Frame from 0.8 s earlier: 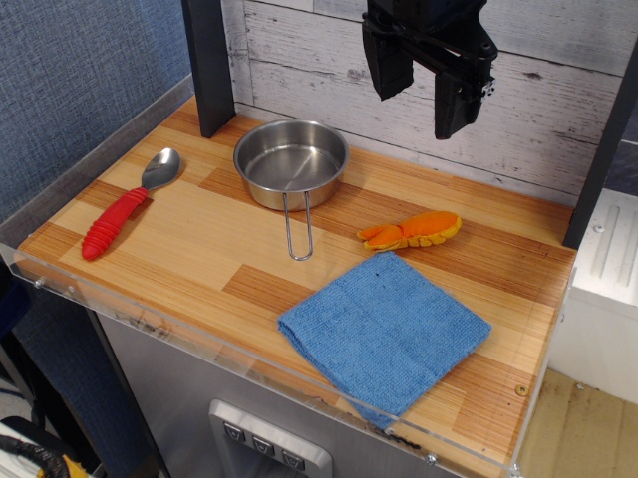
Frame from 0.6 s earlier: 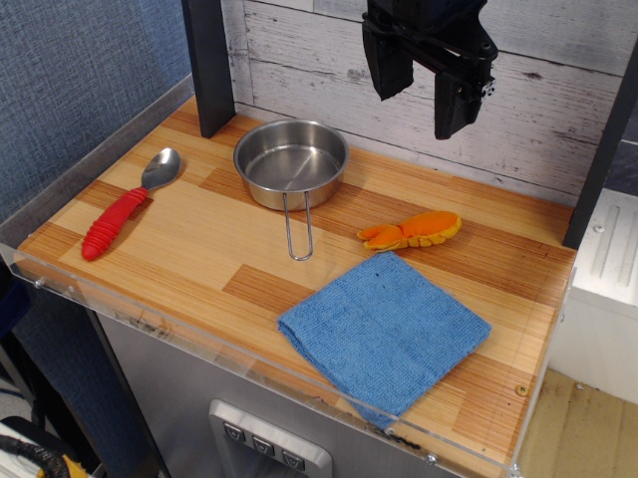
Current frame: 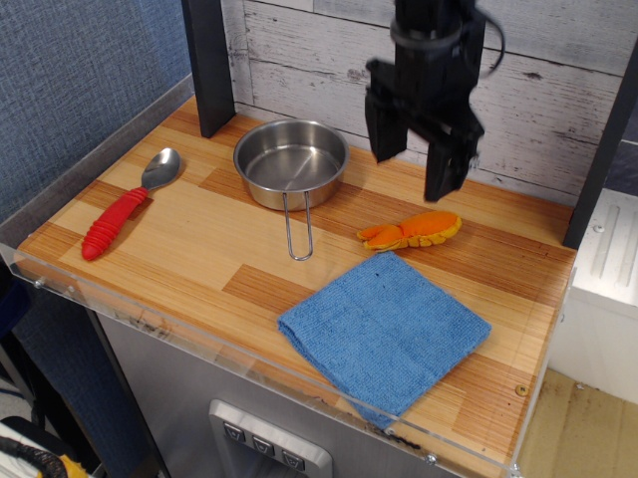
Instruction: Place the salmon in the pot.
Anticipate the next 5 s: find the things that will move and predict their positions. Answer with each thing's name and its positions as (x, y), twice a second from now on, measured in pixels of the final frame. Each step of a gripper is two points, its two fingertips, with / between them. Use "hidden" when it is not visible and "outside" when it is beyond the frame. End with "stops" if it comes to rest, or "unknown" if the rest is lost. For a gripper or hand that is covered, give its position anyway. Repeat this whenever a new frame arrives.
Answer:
orange plush salmon: (412, 231) (412, 232) (415, 236) (413, 239) (401, 246) (373, 196) (343, 150) (312, 119) (290, 135) (280, 156) (284, 168)
black robot gripper: (390, 156)/(438, 197) (401, 200)/(440, 245) (419, 220)/(449, 259) (427, 232)/(447, 262) (416, 240)/(433, 269) (390, 188)/(410, 215) (358, 141)/(381, 166) (322, 113)/(347, 134) (298, 129)/(322, 148) (284, 147)/(312, 169) (282, 156)/(316, 183)

